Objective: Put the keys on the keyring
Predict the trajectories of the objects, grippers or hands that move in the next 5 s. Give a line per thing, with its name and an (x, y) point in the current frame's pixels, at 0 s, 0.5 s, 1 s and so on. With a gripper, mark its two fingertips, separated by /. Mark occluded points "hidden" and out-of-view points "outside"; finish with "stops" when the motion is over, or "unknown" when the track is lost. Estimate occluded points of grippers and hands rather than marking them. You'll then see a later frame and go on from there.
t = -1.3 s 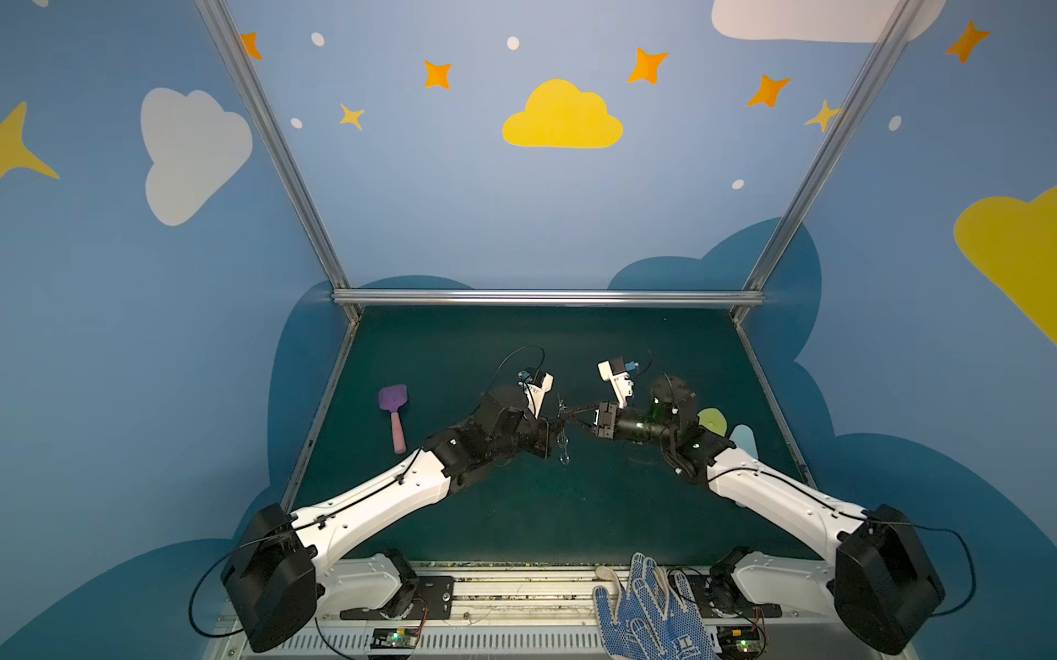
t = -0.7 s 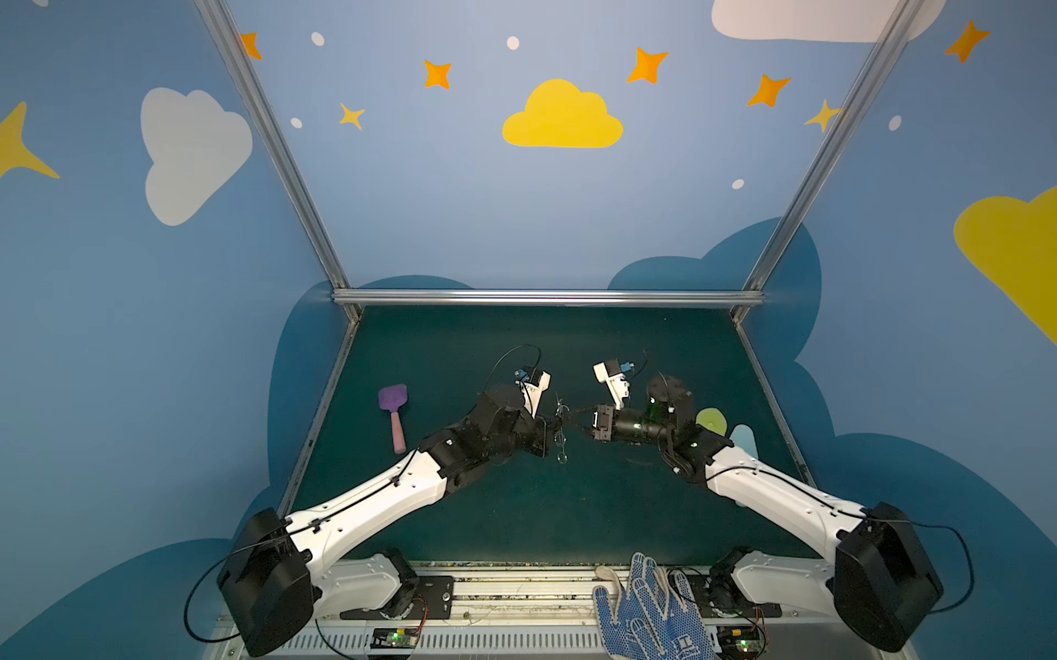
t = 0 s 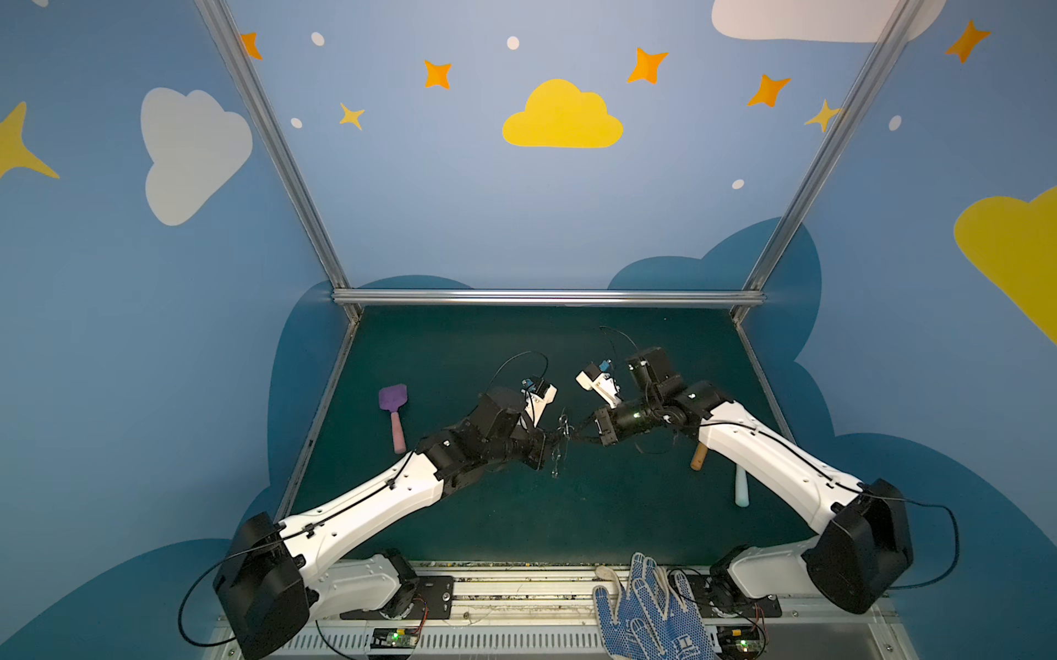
grey metal keyring plate: (558, 442) (557, 444) (558, 429) (560, 427) (560, 423) (564, 415) (567, 406) (560, 404) (552, 403) (542, 403) (535, 407)
left gripper: (553, 444)/(552, 450) (552, 444)/(550, 450) (558, 426)/(557, 432) (560, 422)/(560, 429) (559, 416)/(559, 422) (555, 408)/(555, 416) (530, 401)/(531, 416) (537, 394)/(538, 403) (538, 388)/(538, 393) (529, 385)/(529, 390) (524, 386)/(524, 391)
right gripper: (570, 429)/(571, 437) (575, 434)/(576, 439) (591, 444)/(591, 449) (563, 442)/(563, 449) (561, 438)/(561, 444) (568, 434)/(568, 440) (579, 425)/(579, 431) (574, 420)/(574, 427) (576, 422)/(576, 428) (587, 432)/(587, 437) (594, 442)/(594, 447)

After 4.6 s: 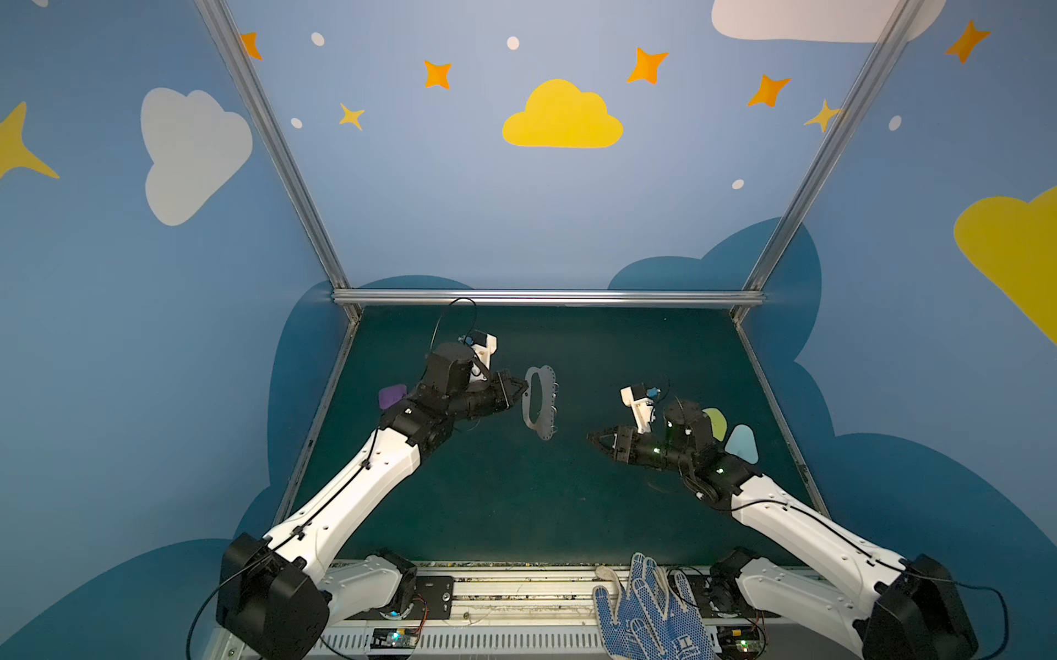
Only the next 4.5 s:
grey metal keyring plate: (540, 403) (533, 408) (566, 408) (565, 417) (547, 429) (540, 435) stops
left gripper: (527, 384)/(527, 389) (524, 386)/(524, 391) (558, 386)/(557, 391) (553, 396)/(552, 401) (534, 408)/(533, 413) (507, 399)/(511, 415) (475, 387)/(482, 411) (447, 395)/(452, 418) stops
right gripper: (590, 434)/(590, 439) (595, 444)/(595, 449) (604, 442)/(604, 447) (611, 442)/(611, 449) (610, 441)/(610, 451) (617, 433)/(617, 447) (644, 418)/(642, 437) (671, 414)/(668, 434) (674, 412)/(672, 432) (667, 406)/(667, 426)

